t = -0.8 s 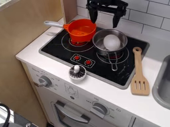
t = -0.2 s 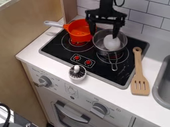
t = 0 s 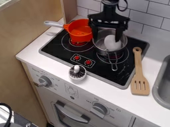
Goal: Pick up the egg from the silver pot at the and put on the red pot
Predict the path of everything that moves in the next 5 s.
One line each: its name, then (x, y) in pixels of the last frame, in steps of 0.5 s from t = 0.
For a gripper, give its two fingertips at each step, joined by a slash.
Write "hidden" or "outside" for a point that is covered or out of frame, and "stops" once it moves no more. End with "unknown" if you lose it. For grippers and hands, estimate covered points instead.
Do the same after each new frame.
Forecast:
white egg: (113, 43) (114, 43) (113, 41) (108, 41) (103, 41) (103, 41) (103, 41) (102, 42) (102, 39) (104, 31) (93, 25)
silver pot: (110, 44) (110, 44) (106, 43) (104, 43) (102, 43) stops
red pot with grey handle: (79, 30) (79, 30) (79, 30) (77, 29) (76, 29) stops
black robot gripper: (95, 40)/(117, 42) (103, 44)/(125, 46) (103, 41)/(124, 46) (100, 38)/(120, 43) (97, 35)/(117, 40) (94, 33)/(113, 39) (92, 36)/(111, 42) (91, 41)/(110, 46) (92, 42)/(110, 46) (94, 34)/(112, 39) (85, 27)/(101, 33)

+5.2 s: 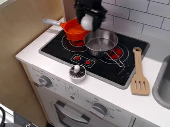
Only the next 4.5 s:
white egg: (88, 23) (78, 26) (76, 28) (78, 29) stops
black robot gripper: (80, 25)/(95, 31) (70, 27)/(84, 34) (69, 24)/(84, 32) (72, 18)/(88, 25) (71, 17)/(87, 24) (68, 18)/(85, 25) (66, 20)/(82, 27) (63, 21)/(79, 29) (62, 21)/(77, 30) (62, 21)/(77, 30)

